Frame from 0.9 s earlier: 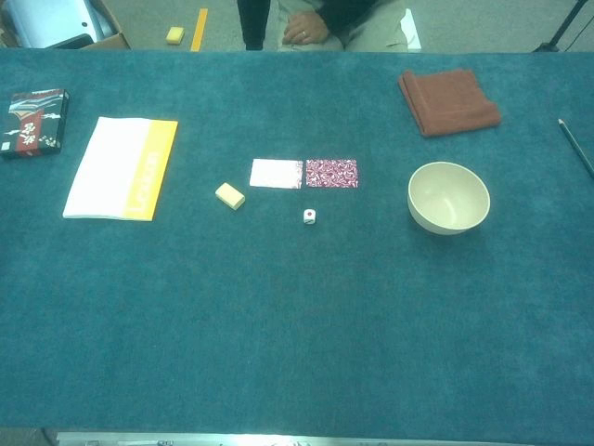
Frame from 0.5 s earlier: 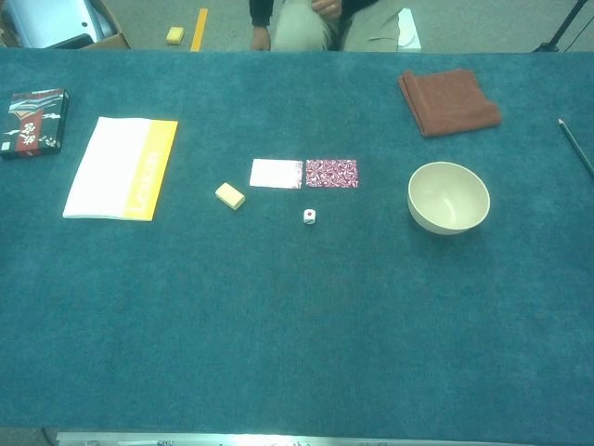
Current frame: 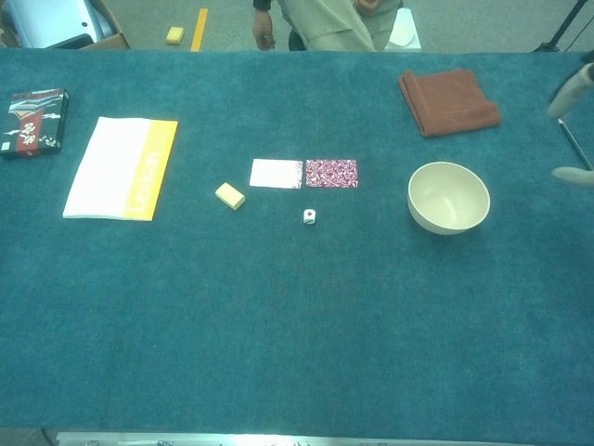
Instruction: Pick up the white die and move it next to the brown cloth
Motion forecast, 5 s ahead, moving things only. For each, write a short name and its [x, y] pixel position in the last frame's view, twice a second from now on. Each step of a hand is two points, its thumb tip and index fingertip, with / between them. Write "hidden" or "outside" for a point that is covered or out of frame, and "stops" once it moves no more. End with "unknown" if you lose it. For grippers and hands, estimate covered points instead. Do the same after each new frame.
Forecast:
white die: [309, 216] [309, 216] [309, 216] [309, 216] [309, 216] [309, 216] [308, 216] [307, 216] [306, 207] [322, 169] [299, 147]
five-fingered robot hand: [553, 173]/[550, 115] [437, 161]/[432, 126] [368, 174]/[360, 142] [322, 203]/[310, 177] [316, 218]/[304, 197] [315, 223]/[306, 206] [312, 222]/[304, 207] [311, 223]/[303, 208] [309, 214]/[302, 199] [324, 175]/[320, 161] [331, 126]/[317, 90]
human hand on the left: [274, 46]/[266, 52] [270, 12]/[282, 33] [308, 0]/[301, 5] outside outside [398, 5]/[407, 27] [372, 2]/[378, 15] outside outside outside outside
human hand on the right: [356, 2]/[359, 11] [334, 2]/[334, 11] [349, 2]/[352, 10] outside [358, 7]/[374, 23] outside outside outside [328, 32]/[322, 42] outside outside

